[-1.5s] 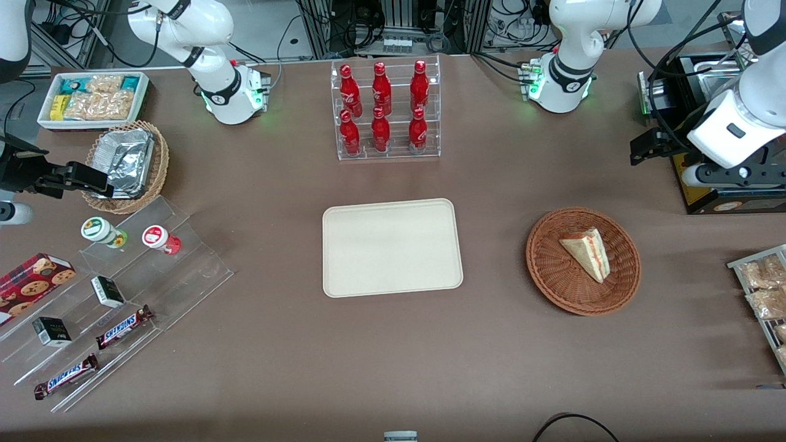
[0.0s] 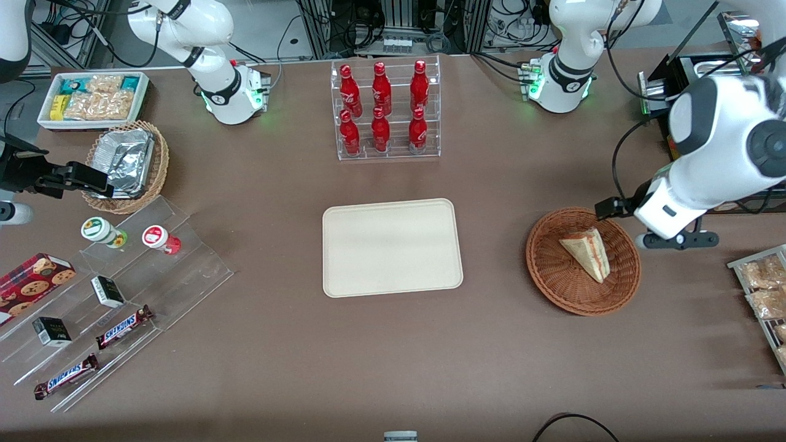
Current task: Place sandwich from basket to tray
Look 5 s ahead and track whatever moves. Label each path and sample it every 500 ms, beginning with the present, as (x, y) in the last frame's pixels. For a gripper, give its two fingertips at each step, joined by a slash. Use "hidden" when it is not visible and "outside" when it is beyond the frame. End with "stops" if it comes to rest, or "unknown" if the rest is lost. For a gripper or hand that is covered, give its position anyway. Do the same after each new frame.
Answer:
triangular sandwich: (587, 253) (587, 253) (587, 253) (587, 253) (587, 253) (587, 253) (563, 255) (533, 257) (503, 259) (442, 253) (405, 247)
gripper: (600, 217)/(641, 216) (588, 239)/(623, 230) (585, 248)/(612, 227) (582, 246)/(608, 226) (581, 250)/(606, 230) (580, 252)/(601, 234) (589, 242)/(597, 236) (555, 240)/(561, 238) (502, 241)/(508, 240) (443, 238)/(448, 238) (404, 234)/(409, 233)

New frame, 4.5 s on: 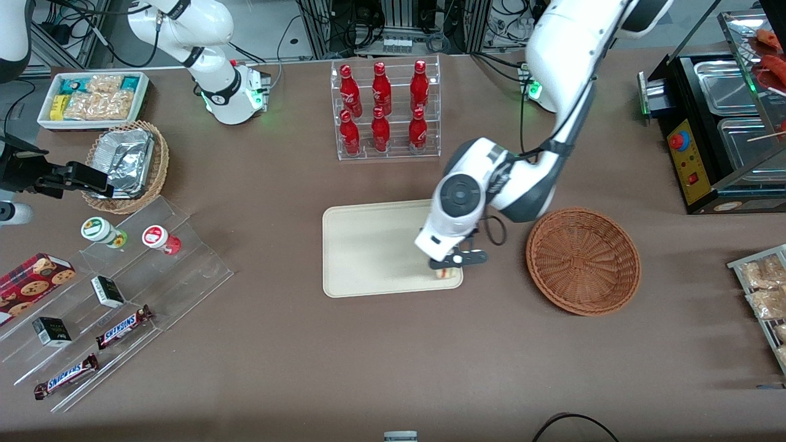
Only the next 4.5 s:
triangular sandwich: (442, 253) (405, 247) (398, 246) stops
gripper: (443, 238)/(449, 238) (404, 234)/(409, 233) (397, 233)/(402, 232) (388, 235)/(409, 230) (377, 234)/(411, 226) (413, 236)/(451, 229) (494, 250)/(536, 247) (552, 233)/(596, 232) (587, 204)/(632, 204) (621, 175)/(668, 176)

